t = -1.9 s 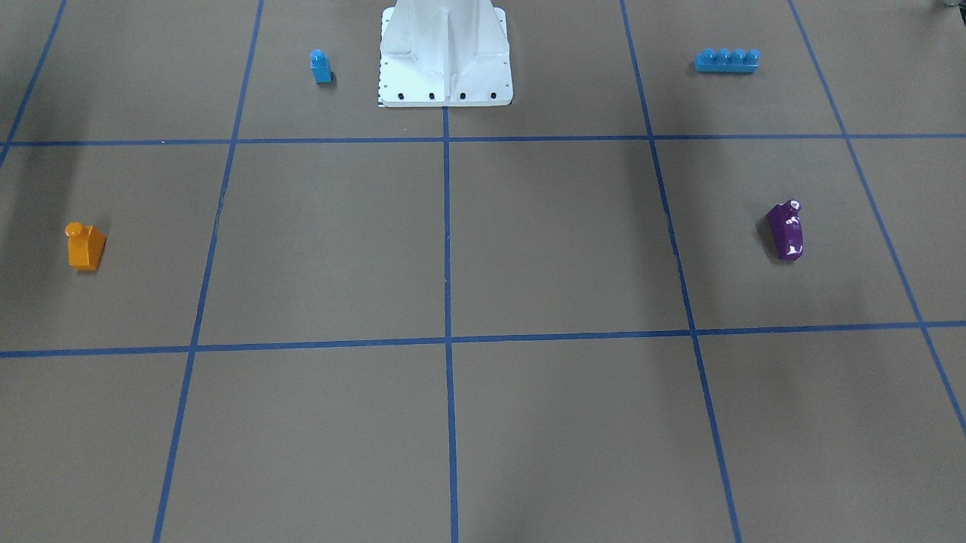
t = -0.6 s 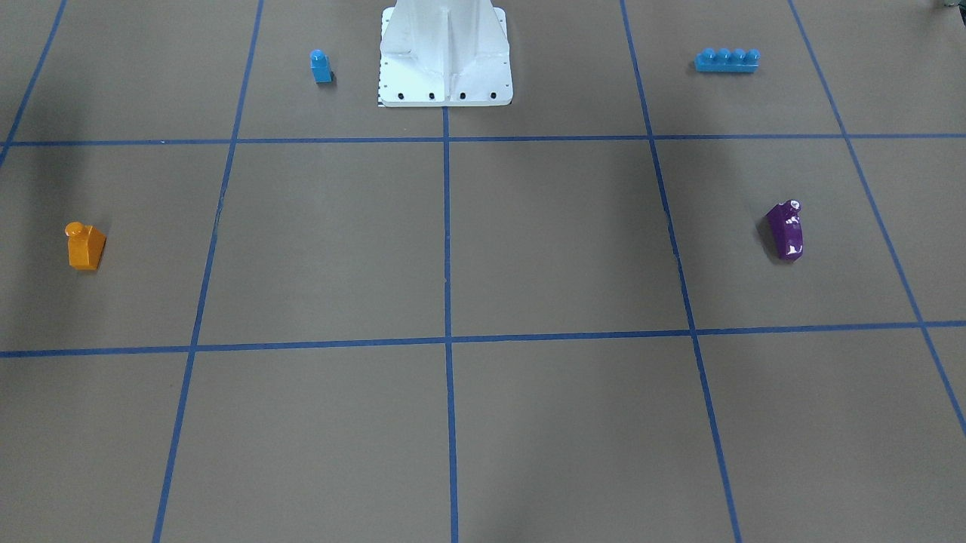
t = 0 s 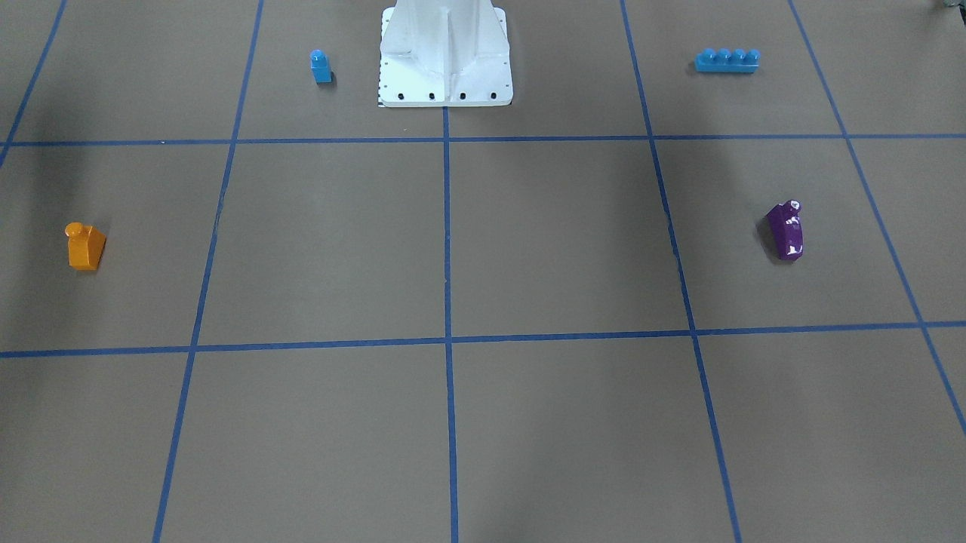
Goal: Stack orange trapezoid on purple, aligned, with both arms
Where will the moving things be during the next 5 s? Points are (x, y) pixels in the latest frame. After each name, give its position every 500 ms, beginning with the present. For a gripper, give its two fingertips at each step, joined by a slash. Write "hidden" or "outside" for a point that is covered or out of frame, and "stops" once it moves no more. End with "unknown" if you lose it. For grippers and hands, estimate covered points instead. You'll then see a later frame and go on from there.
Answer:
purple trapezoid block: (785, 231) (785, 231) (785, 231) (785, 231) (785, 231) (777, 227) (768, 223) (725, 222) (614, 226) (495, 224) (474, 228)
robot's left gripper: outside (924, 202)/(867, 192) (852, 216)/(798, 211) (831, 226)/(780, 222) (816, 227)/(770, 223) (803, 229)/(774, 226) (793, 226)/(775, 224) (752, 218)/(734, 216) (625, 216)/(605, 214) (498, 222)/(478, 220) (463, 226)/(444, 225)

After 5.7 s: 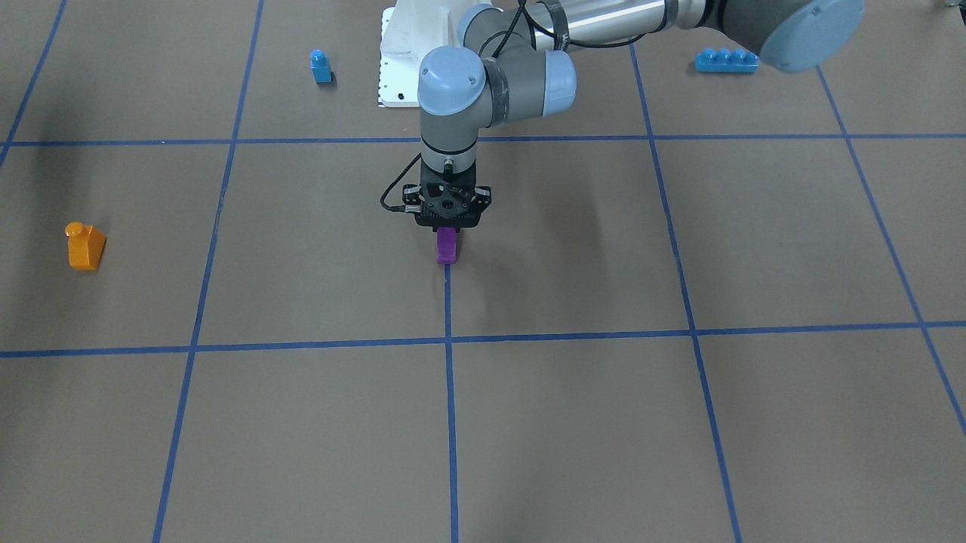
robot's left gripper: (457, 232)/(438, 232) (457, 233)/(438, 232) (458, 233)/(439, 233) (470, 232)/(426, 230) (508, 204)/(454, 192) (690, 194)/(629, 174) (854, 202)/(786, 175) (871, 201)/(803, 173) (871, 201)/(802, 173) (870, 201)/(801, 173) (878, 200)/(810, 173)
robot's right gripper: outside outside outside outside outside (30, 219)/outside (98, 233)/(41, 238) (96, 232)/(52, 235) (100, 236)/(66, 238) (102, 243)/(74, 246) (109, 241)/(89, 243)

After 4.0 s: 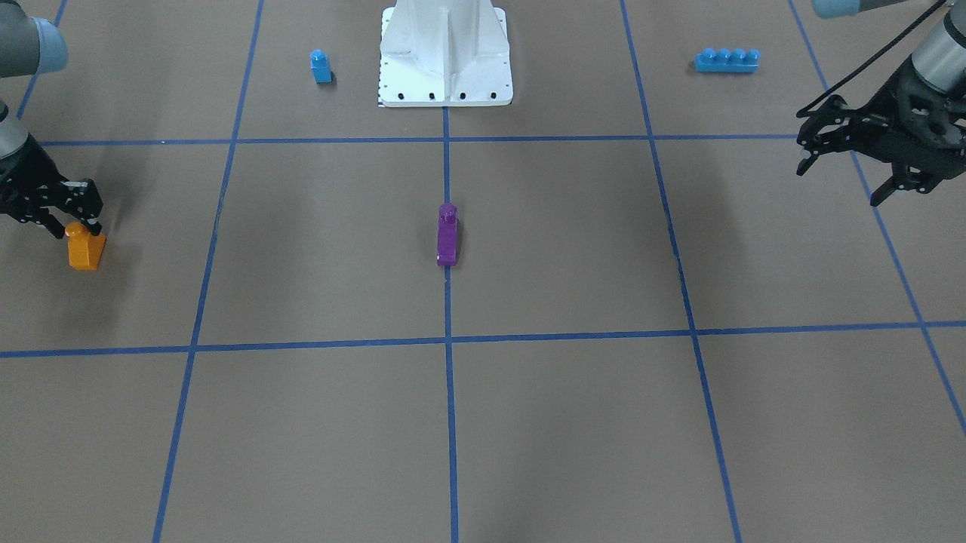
orange trapezoid block: (85, 247) (85, 247) (90, 247) (172, 240) (282, 231) (391, 222) (429, 216) (443, 211) stops
robot's left gripper: (871, 201)/(802, 173) (870, 201)/(801, 173) (879, 199)/(811, 173) outside/(906, 166) outside outside stops
robot's right gripper: (100, 236)/(66, 239) (102, 243)/(74, 246) (110, 241)/(90, 243) (172, 247)/(151, 248) (311, 224)/(289, 224) (418, 216)/(397, 215) (453, 207)/(434, 205) stops

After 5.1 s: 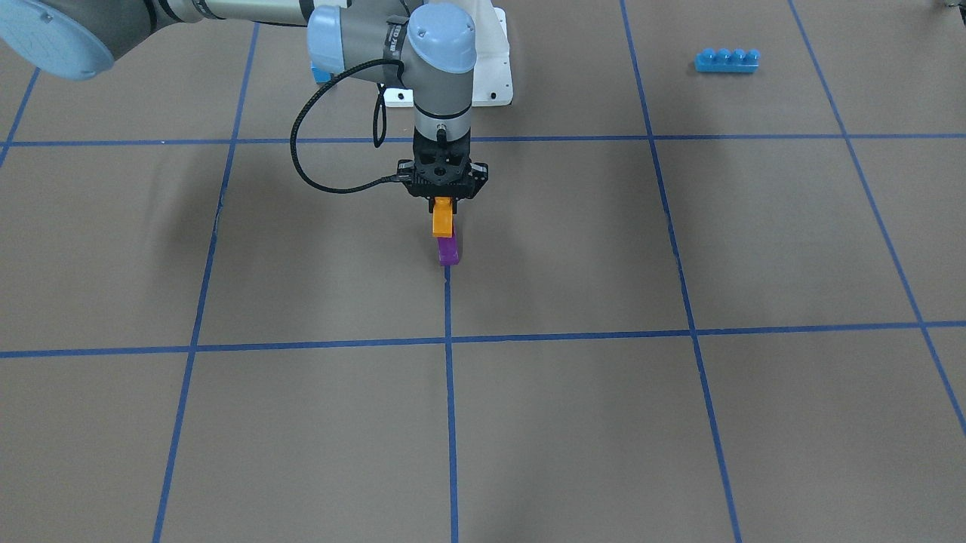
robot's right gripper: (455, 212)/(436, 212) (459, 216)/(441, 217) (463, 217)/(438, 217) (476, 212)/(424, 214) (432, 214)/(371, 219) (249, 248)/(175, 262) outside outside outside stops

